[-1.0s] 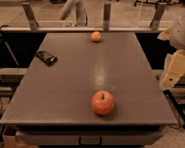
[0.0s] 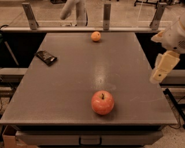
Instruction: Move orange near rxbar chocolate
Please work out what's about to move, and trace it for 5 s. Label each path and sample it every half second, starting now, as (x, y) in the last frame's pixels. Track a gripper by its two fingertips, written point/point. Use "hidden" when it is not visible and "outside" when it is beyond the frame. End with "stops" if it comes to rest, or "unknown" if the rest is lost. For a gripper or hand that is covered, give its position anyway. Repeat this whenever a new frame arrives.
orange: (96, 36) (96, 36) (96, 36) (96, 36) (96, 36) (96, 36) (96, 36) (96, 36) (96, 36) (94, 34) (92, 33)
robot gripper with yellow fingers: (153, 81)/(152, 39) (134, 70)/(137, 36) (115, 57)/(125, 29) (107, 51)/(120, 28) (101, 49)/(115, 29) (95, 49)/(109, 30) (89, 48)/(104, 31) (88, 44)/(99, 32) (91, 40)/(92, 34) (89, 38)/(91, 32) (88, 36)/(89, 31)

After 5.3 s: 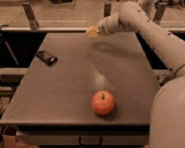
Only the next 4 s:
orange: (91, 31) (86, 36) (73, 40) (59, 44) (55, 49) (56, 53) (59, 57) (64, 59) (62, 56)
robot gripper with yellow fingers: (87, 35)/(88, 29) (82, 40)/(83, 34) (70, 45)/(71, 38) (56, 49)/(58, 41) (52, 55)/(54, 46) (53, 58)/(55, 50) (56, 65)/(64, 43) (57, 63)/(67, 40) (66, 53)/(79, 28)

